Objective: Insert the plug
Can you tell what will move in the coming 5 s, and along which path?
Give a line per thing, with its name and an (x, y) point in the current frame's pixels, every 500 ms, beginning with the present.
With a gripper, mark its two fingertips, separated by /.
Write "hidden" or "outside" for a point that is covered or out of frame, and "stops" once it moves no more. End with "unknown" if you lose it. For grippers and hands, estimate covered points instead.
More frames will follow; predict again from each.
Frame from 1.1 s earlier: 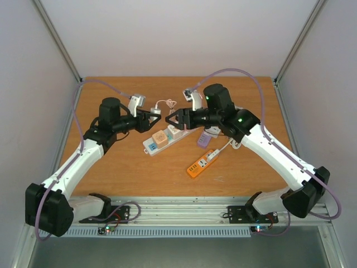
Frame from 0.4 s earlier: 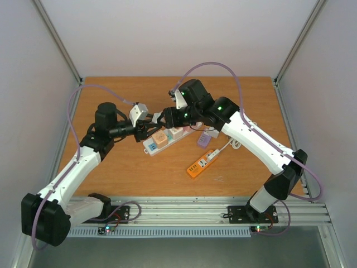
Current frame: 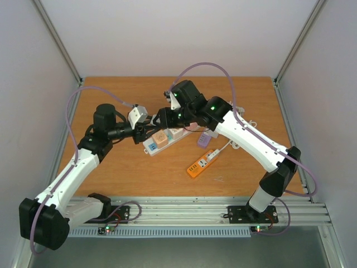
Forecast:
white charger plug with pink cable: (157, 119) (161, 121) hidden hidden hidden (191, 118) stops
robot's left gripper: (157, 119)/(161, 127) (154, 119)/(160, 130) (120, 107)/(141, 116) (87, 125)/(111, 121) (73, 132)/(98, 124) stops
robot's right gripper: (154, 125)/(162, 120) (156, 125)/(161, 123) (176, 114)/(182, 112) (188, 105)/(194, 106) (191, 111)/(196, 112) (187, 113)/(192, 116) (187, 113)/(191, 116) (186, 114)/(191, 117) stops

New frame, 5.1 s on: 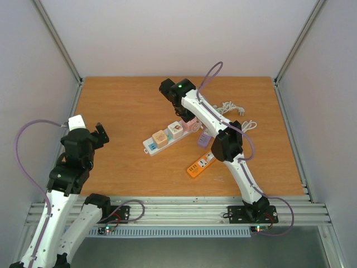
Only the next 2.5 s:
robot's left gripper: (75, 132)/(100, 124) (75, 132)/(99, 124) (76, 135)/(100, 126) (88, 142)/(109, 132) (93, 136)/(115, 133) (80, 131)/(105, 129)
robot's right gripper: (187, 116)/(191, 119) (184, 115)/(195, 120) (175, 112)/(195, 120) (185, 124)/(206, 123) (227, 133)/(252, 125) (265, 138)/(294, 139)

